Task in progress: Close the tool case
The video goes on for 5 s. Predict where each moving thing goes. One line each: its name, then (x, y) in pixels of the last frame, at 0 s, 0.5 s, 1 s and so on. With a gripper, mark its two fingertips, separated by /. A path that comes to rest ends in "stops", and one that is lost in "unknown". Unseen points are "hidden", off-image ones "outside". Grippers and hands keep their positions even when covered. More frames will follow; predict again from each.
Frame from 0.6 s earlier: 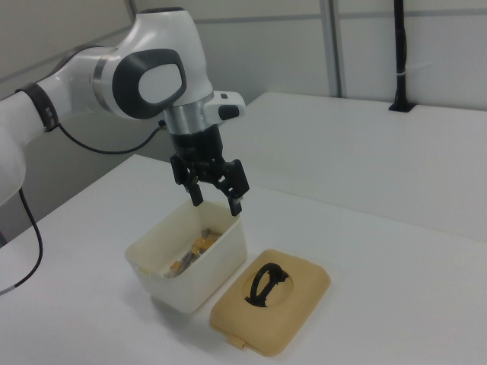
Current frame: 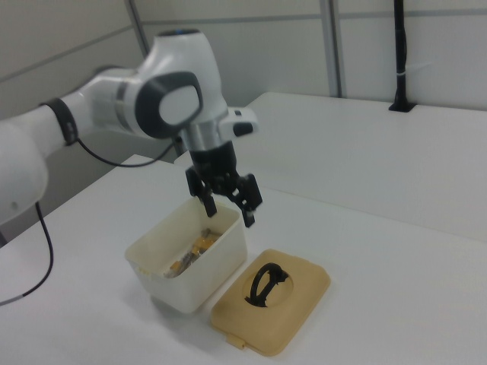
tan lid with black handle: (270, 300) (270, 300) (270, 300) (270, 300) (269, 296) (265, 279) (260, 261) (251, 246) (226, 238) (200, 230) (190, 228)
gripper: (250, 225)/(215, 216) (265, 248)/(231, 239) (274, 266)/(242, 255) (273, 274)/(243, 263) (266, 281)/(252, 276) (266, 274)/(263, 273) (266, 254)/(262, 253) (247, 222)/(244, 220) (218, 211)/(215, 209) (191, 207)/(188, 205) (177, 211)/(174, 210)

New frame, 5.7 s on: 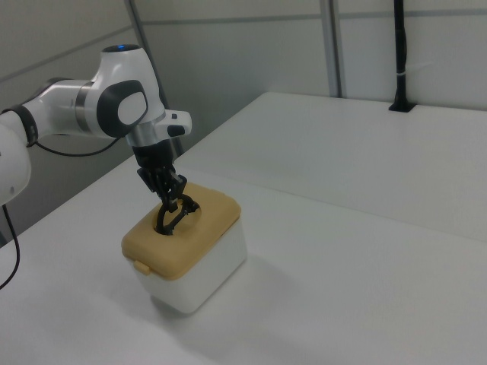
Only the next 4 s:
gripper: (174, 210)/(171, 209) (173, 213)/(170, 211) (179, 213)/(164, 206) (186, 205)/(161, 195) (178, 198)/(152, 188) (198, 200)/(169, 190) (229, 209)/(196, 196) (238, 214)/(205, 200) (238, 215)/(205, 200)

